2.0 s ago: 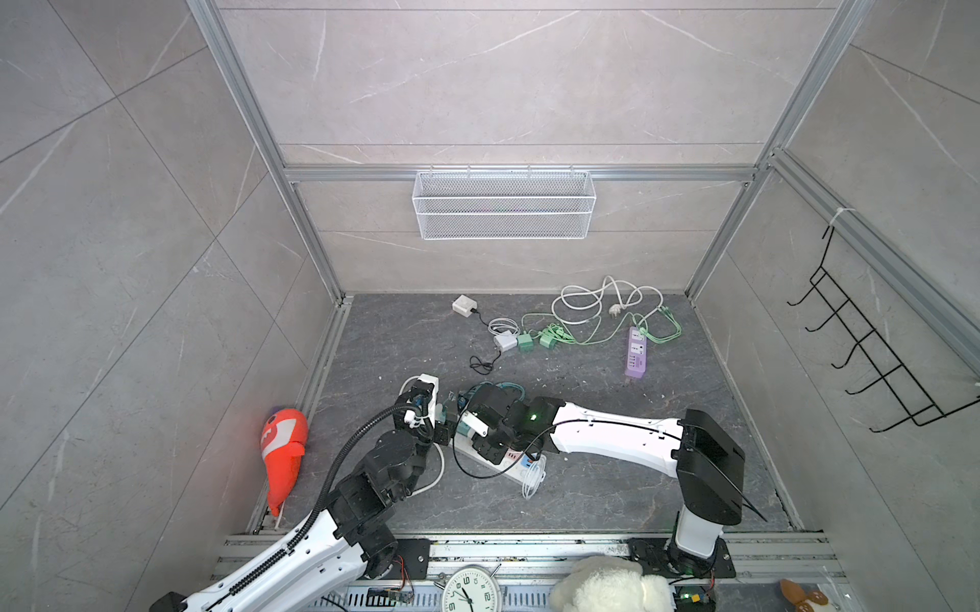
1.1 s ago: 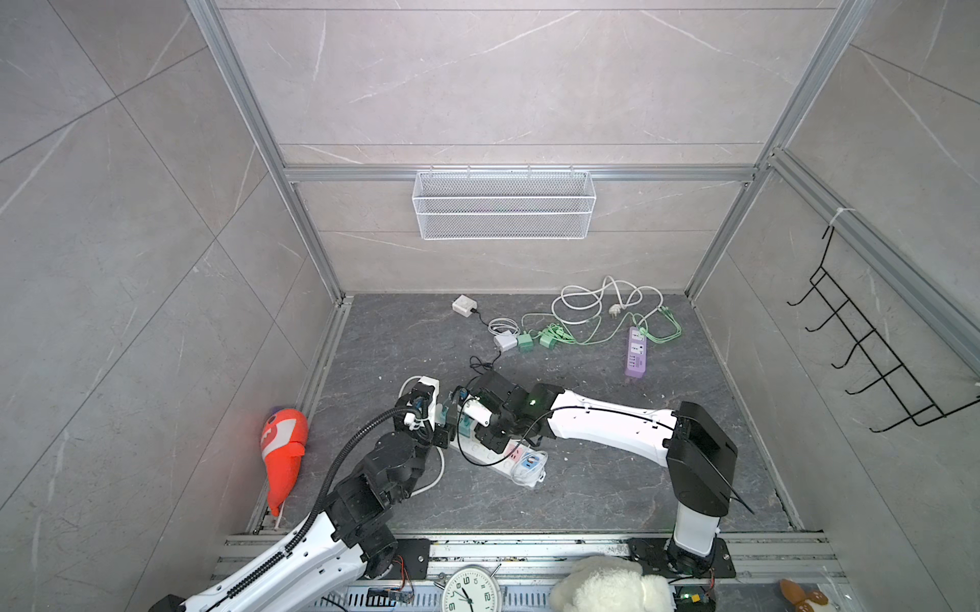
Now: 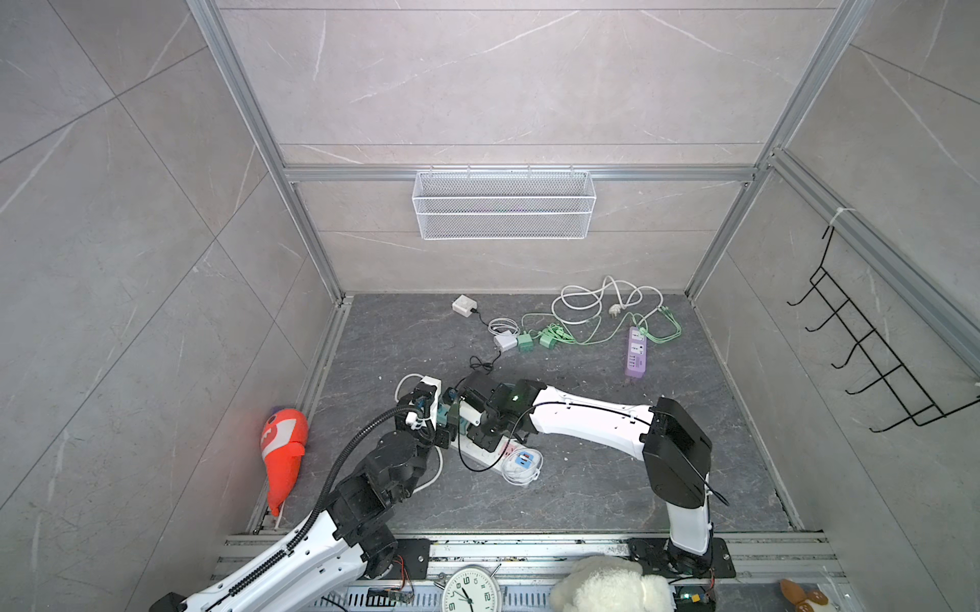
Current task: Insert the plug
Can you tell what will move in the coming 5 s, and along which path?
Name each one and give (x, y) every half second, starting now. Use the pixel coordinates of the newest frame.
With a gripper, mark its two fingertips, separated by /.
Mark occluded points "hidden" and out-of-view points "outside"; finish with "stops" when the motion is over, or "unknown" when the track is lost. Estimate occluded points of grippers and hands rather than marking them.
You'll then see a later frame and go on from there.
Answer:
white power strip: (485, 445) (478, 443) (470, 440) (462, 438) stops
robot's left gripper: (430, 384)/(460, 394) (423, 387)/(454, 397) (395, 389)/(429, 392) (370, 394)/(408, 391) (363, 399)/(402, 394) (364, 387)/(415, 383) (437, 342)/(477, 357) (482, 323)/(509, 343) (499, 329)/(517, 346) stops
robot's right gripper: (475, 436)/(480, 427) (466, 433)/(472, 425) (464, 434)/(470, 425) (454, 431)/(460, 422) (444, 438)/(458, 420) (464, 441)/(482, 420) (521, 388)/(545, 379) (595, 388)/(620, 392) (604, 404)/(631, 408) stops

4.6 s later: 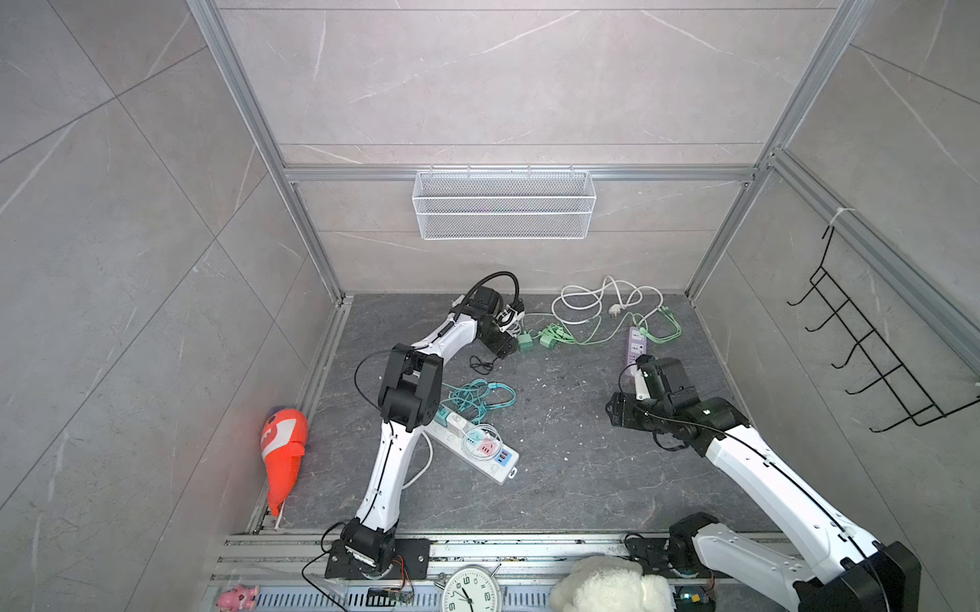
white charger with white cable: hidden hidden (504, 333) (491, 313) (506, 353) (508, 373) (507, 373) (507, 374) (507, 376) (508, 378) (539, 378)
robot's left gripper: (499, 333)/(515, 350) (499, 337)/(511, 349) (494, 336)/(506, 344) (478, 307)/(490, 305) (503, 357)/(517, 365) (502, 374)/(518, 385) (502, 371)/(517, 383) (503, 371)/(519, 384) (505, 372)/(521, 386) (504, 372)/(526, 392) (489, 381)/(512, 403)
robot's right gripper: (606, 408)/(633, 412) (607, 409)/(633, 413) (606, 410)/(632, 413) (578, 392)/(598, 398) (548, 346)/(561, 356) (505, 335)/(519, 338) (527, 374)/(541, 373) (512, 374)/(526, 373) (504, 376)/(516, 375) (508, 373)/(516, 372) (544, 358)/(553, 358)

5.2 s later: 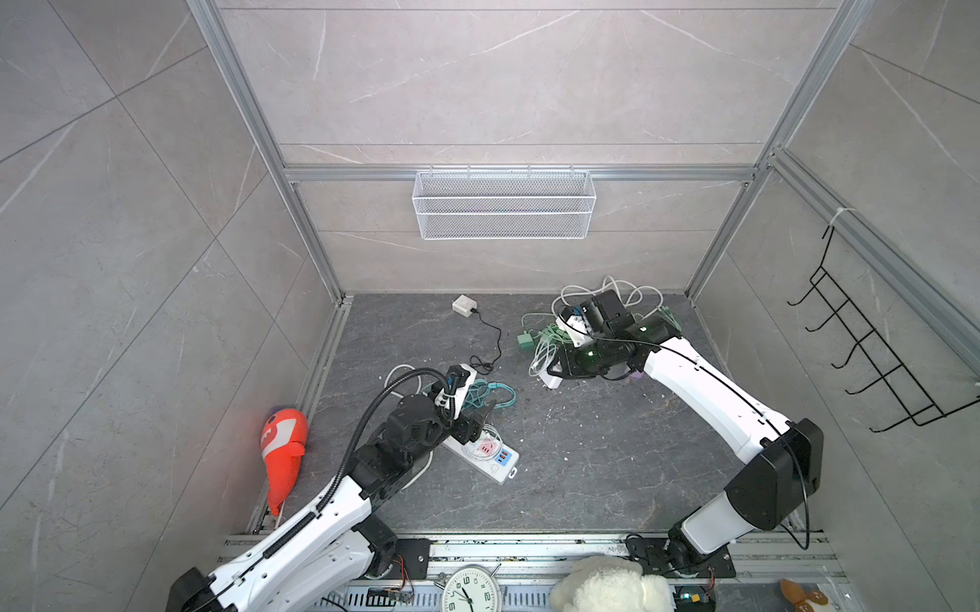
white charger with white cable: (551, 378) (551, 410) (549, 416) (547, 415) (552, 413) (559, 425) (551, 438) hidden hidden hidden (461, 418)
robot's left gripper: (467, 383)/(494, 402) (427, 395)/(454, 401) (432, 429)/(444, 430) (462, 458)/(473, 461) (483, 443)/(496, 446) (493, 414)/(505, 416) (503, 395)/(514, 397) (495, 390)/(518, 396) (451, 392)/(483, 397) (415, 389)/(448, 387) (408, 395)/(441, 390)
robot's right gripper: (550, 371)/(559, 371) (547, 405)/(557, 403) (548, 409)/(559, 408) (545, 409)/(555, 408) (550, 405)/(561, 404) (559, 417)/(570, 417) (538, 441)/(549, 440) (509, 444)/(521, 444) (478, 448)/(489, 448) (476, 468)/(487, 467) (491, 472)/(502, 472)

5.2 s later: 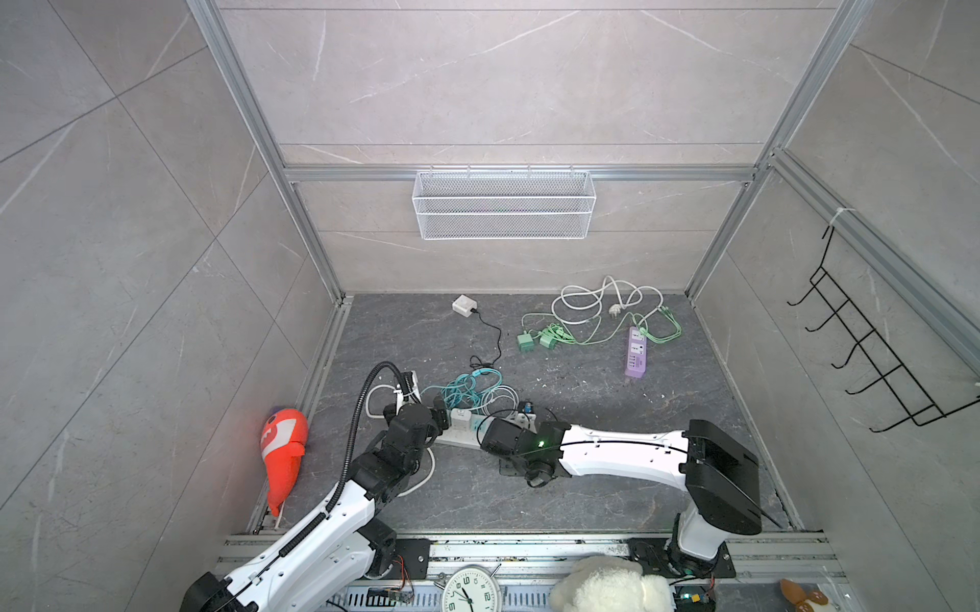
robot's left gripper: (406, 400)/(439, 395) (404, 405)/(437, 400) (403, 405)/(436, 399) (404, 407)/(436, 402) (406, 408)/(438, 403) (404, 413)/(435, 406) (398, 415)/(429, 405) (389, 423)/(420, 410) (382, 427)/(414, 412) (377, 431)/(409, 416) (370, 439)/(402, 422)
robot's right gripper: (510, 459)/(522, 459) (498, 421)/(510, 421) (499, 389)/(510, 389) (500, 403)/(511, 403) (491, 410)/(502, 410) (488, 416)/(499, 418) (479, 418)/(490, 421) (479, 418)/(490, 422) (473, 425)/(484, 429) stops

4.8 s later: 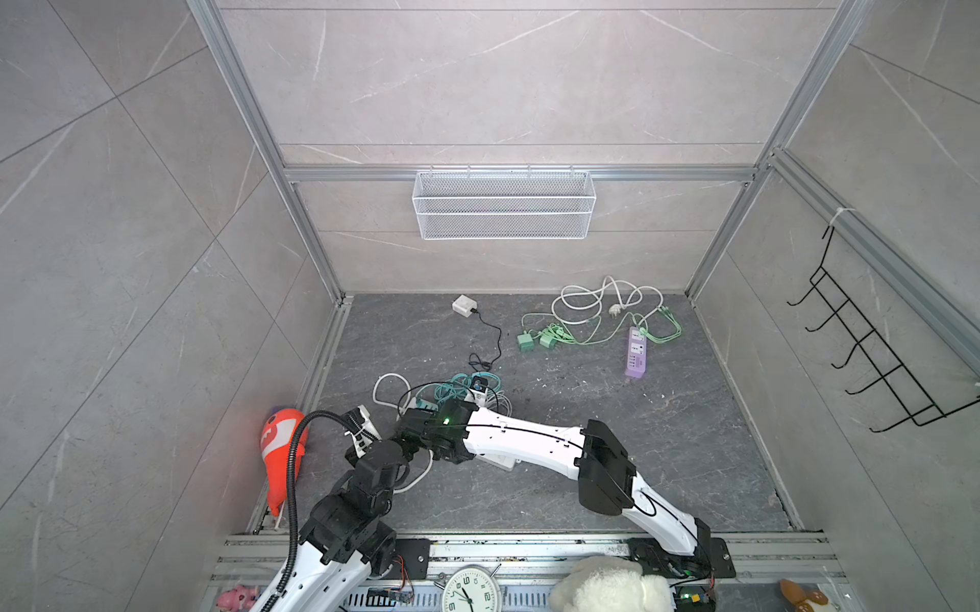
white power strip: (462, 436) (462, 436) (462, 436) (462, 436) (462, 436) (461, 437) (460, 438) (458, 438) (454, 439) (448, 440) (441, 442)
teal plug with cable: (435, 410) (435, 410) (435, 410) (435, 410) (435, 410) (434, 410) (432, 410) (430, 410) (427, 410) (420, 412) (411, 415)
robot's left gripper: (372, 434)/(404, 418) (368, 443)/(400, 425) (362, 443)/(392, 423) (362, 442)/(392, 422) (362, 441)/(392, 421) (358, 443)/(388, 423) (353, 448)/(383, 428) stops
robot's right gripper: (470, 421)/(481, 425) (470, 422)/(481, 425) (471, 420)/(482, 423) (471, 420)/(482, 424) (471, 423)/(481, 427) (471, 424)/(481, 429) (470, 427)/(480, 431) (467, 428)/(477, 432) (462, 428)/(475, 433) (457, 430)/(480, 437) (451, 430)/(475, 434)

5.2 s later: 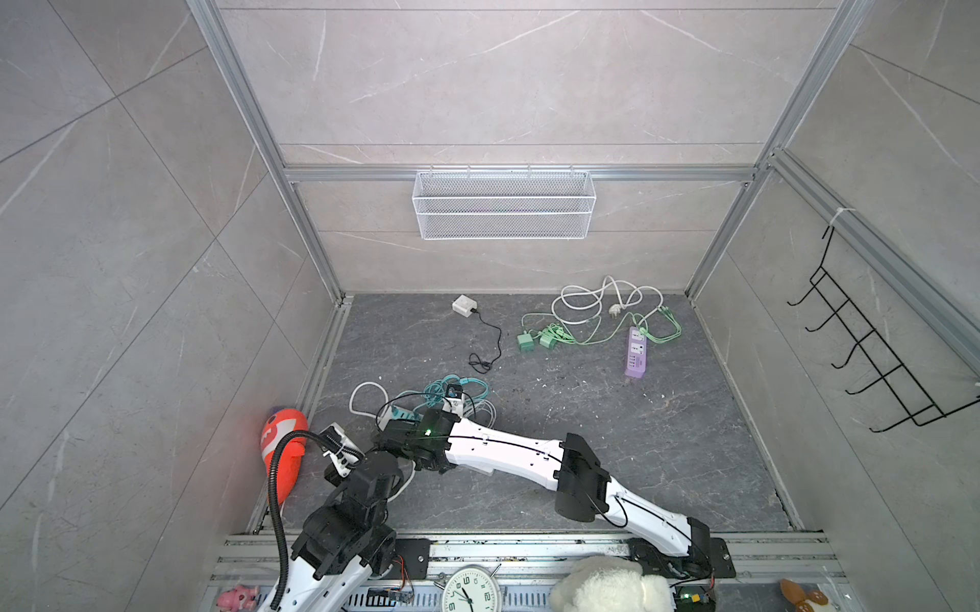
robot's left gripper: (346, 450)/(377, 429) (355, 445)/(385, 425) (355, 444)/(384, 424) (354, 442)/(383, 423) (355, 441)/(385, 421) (355, 440)/(385, 421) (355, 440)/(385, 421) (355, 440)/(385, 421) (355, 440)/(385, 421) (371, 428)/(405, 413) (417, 383)/(451, 376)
robot's right gripper: (447, 431)/(471, 434) (425, 437)/(450, 437) (436, 435)/(457, 435) (445, 428)/(465, 429) (439, 426)/(459, 427) (439, 421)/(458, 422) (438, 425)/(456, 426) (435, 432)/(452, 434) (449, 448)/(466, 450) (481, 437)/(500, 439) (540, 391)/(559, 395)

